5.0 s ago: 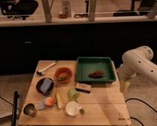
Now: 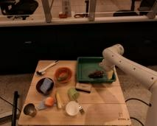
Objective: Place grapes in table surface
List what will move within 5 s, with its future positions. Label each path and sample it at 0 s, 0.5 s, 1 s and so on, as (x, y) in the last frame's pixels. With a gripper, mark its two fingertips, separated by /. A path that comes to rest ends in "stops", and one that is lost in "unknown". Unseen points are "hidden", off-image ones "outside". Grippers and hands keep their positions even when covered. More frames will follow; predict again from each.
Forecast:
robot's right gripper: (109, 79)/(100, 67) (109, 79)/(100, 67) (110, 79)/(101, 67) (110, 79)/(100, 68) (110, 80)/(101, 69) (111, 81)/(101, 70) (111, 81)/(101, 70) (109, 81)/(100, 70) (106, 81)/(98, 70) (104, 81)/(96, 70) (102, 81)/(96, 74)

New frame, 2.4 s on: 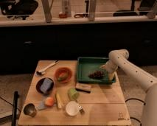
bunch of dark red grapes: (97, 75) (97, 75) (97, 75) (97, 75) (97, 75) (97, 75) (97, 76) (98, 76) (99, 76) (100, 79) (101, 81)
robot's right gripper: (110, 81)/(101, 70) (111, 81)/(101, 70) (110, 81)/(100, 70) (107, 81)/(98, 70) (105, 81)/(96, 70) (102, 81)/(96, 73) (99, 79)/(97, 77) (99, 79)/(98, 78) (102, 75)/(101, 74) (104, 72)/(103, 71) (105, 72)/(104, 71)

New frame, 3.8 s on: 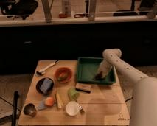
bunch of dark red grapes: (99, 75) (100, 78) (101, 80) (102, 83) (103, 85) (103, 88) (104, 91) (105, 93) (106, 95) (106, 98) (106, 100)
robot's right gripper: (101, 77)/(100, 77) (103, 73)/(103, 72) (104, 72)/(104, 71) (105, 73)/(104, 73) (104, 76)/(103, 75) (104, 81)/(103, 80) (104, 85)/(103, 84) (105, 91)/(104, 90) (107, 96)/(106, 95) (107, 98)/(106, 98) (107, 101)/(106, 100)

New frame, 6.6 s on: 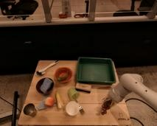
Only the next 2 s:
robot's right gripper: (108, 106)/(105, 104) (108, 107)/(105, 104) (108, 107)/(105, 105) (111, 109)/(103, 102) (115, 112)/(100, 98)

